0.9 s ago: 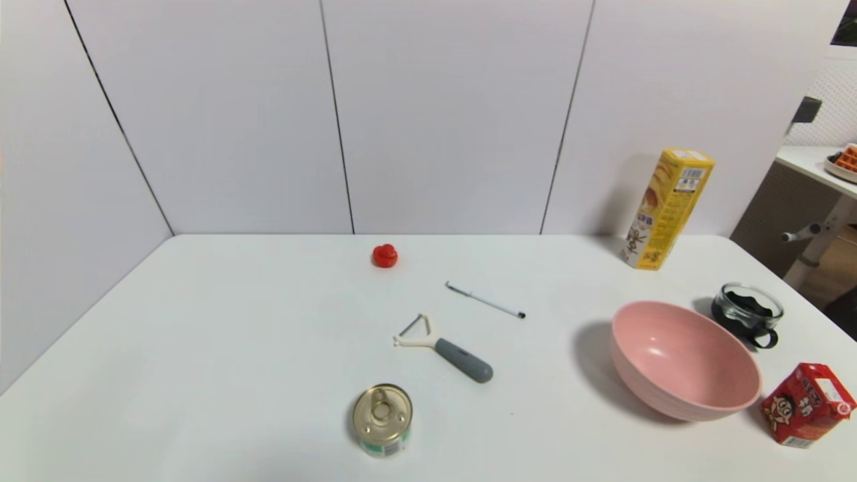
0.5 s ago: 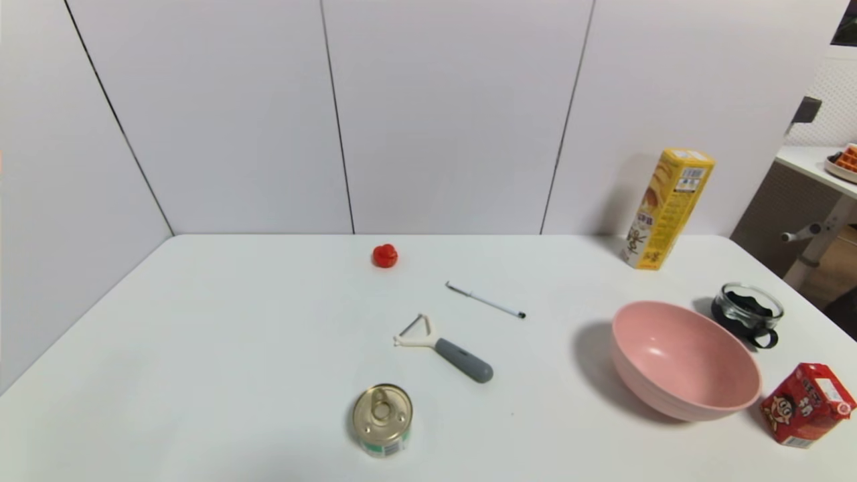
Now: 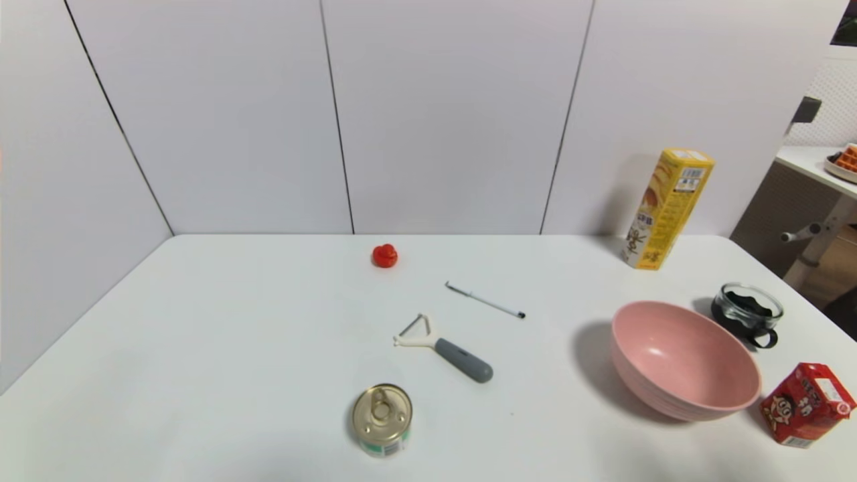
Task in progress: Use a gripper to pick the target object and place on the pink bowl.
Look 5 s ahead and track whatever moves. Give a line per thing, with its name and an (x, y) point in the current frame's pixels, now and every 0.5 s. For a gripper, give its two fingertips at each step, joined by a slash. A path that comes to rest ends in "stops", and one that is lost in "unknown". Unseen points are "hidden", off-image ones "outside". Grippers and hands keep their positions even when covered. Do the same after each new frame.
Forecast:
yellow snack box: (667, 210) (667, 210) (667, 210) (667, 210) (667, 210) (667, 210) (663, 209) (657, 208) (669, 191) (687, 171) (706, 189)
black robot gripper: outside (773, 166)/(833, 157) (699, 181)/(768, 173) (661, 188)/(735, 181) (651, 188)/(724, 184) (641, 189)/(714, 187) (625, 185)/(696, 185) (634, 185)/(681, 185) (647, 167)/(696, 167) (661, 145)/(721, 144) (667, 158)/(741, 151)

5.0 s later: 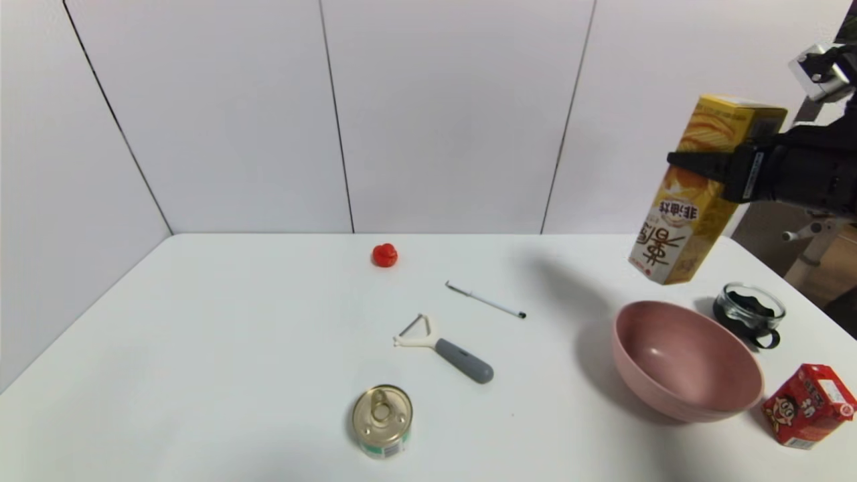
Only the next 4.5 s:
yellow snack box: (706, 189) (731, 238) (717, 292) (709, 316) stops
black robot gripper: (667, 158)/(741, 151) (688, 203)/(764, 190) (693, 231)/(766, 215) (695, 239)/(757, 222) (747, 193)/(802, 178) outside outside outside outside outside

